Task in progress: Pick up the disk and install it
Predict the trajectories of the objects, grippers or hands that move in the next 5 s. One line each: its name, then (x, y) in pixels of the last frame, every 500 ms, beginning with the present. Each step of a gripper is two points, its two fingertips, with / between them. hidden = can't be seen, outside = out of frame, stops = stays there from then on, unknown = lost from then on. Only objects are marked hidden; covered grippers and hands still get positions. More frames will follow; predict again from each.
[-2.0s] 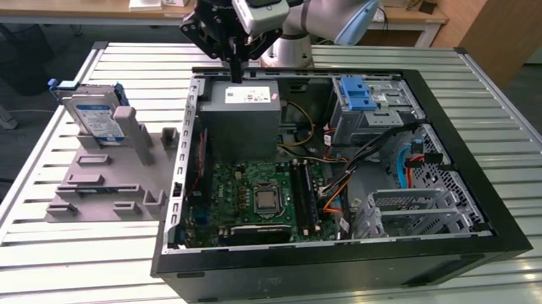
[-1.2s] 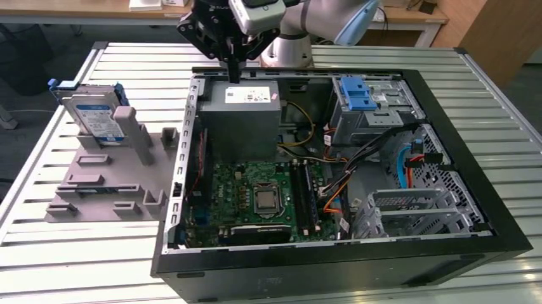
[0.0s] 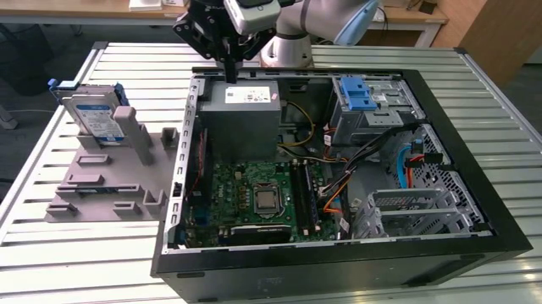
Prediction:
gripper: (235, 81)/(235, 81) (234, 81)/(233, 81) (232, 81)/(232, 81) (230, 81)/(230, 81) (228, 81)/(228, 81) (225, 81)/(224, 81) (222, 81)/(222, 81) (221, 81)/(221, 81) stops

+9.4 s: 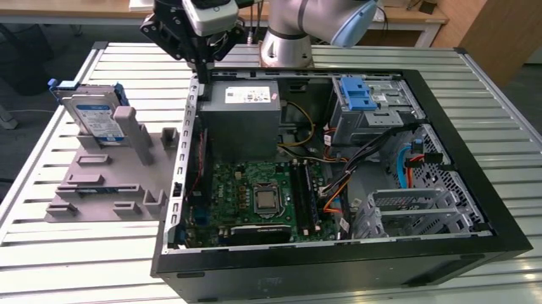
gripper: (209, 82)/(209, 82) (208, 82)/(208, 82) (207, 82)/(207, 82) (206, 82)/(206, 82) (205, 82)/(205, 82) (204, 82)/(204, 82) (203, 81)/(203, 81) (201, 81)/(200, 81) (198, 81)/(197, 81) (194, 79)/(194, 79) (191, 79)/(191, 79)

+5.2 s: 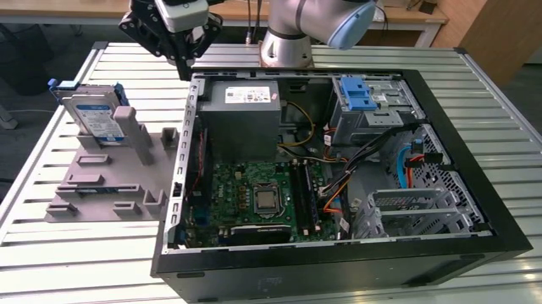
gripper: (191, 79)/(190, 79) (191, 79)/(190, 79) (190, 78)/(189, 78) (188, 77)/(188, 77) (186, 76)/(186, 76) (185, 74)/(184, 74) (184, 73)/(183, 73) (183, 72)/(182, 72) (182, 71)/(181, 71) stops

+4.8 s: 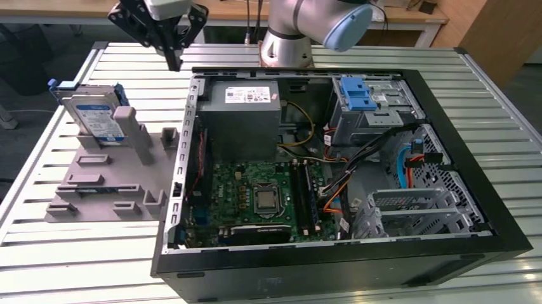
gripper: (179, 69)/(179, 69) (177, 68)/(177, 68) (174, 66)/(174, 66) (172, 65)/(171, 65) (170, 64)/(169, 64) (170, 64)/(169, 64) (169, 64)/(169, 64) (168, 64)/(168, 64) (162, 64)/(162, 64) (151, 64)/(150, 64) (136, 63)/(136, 63)

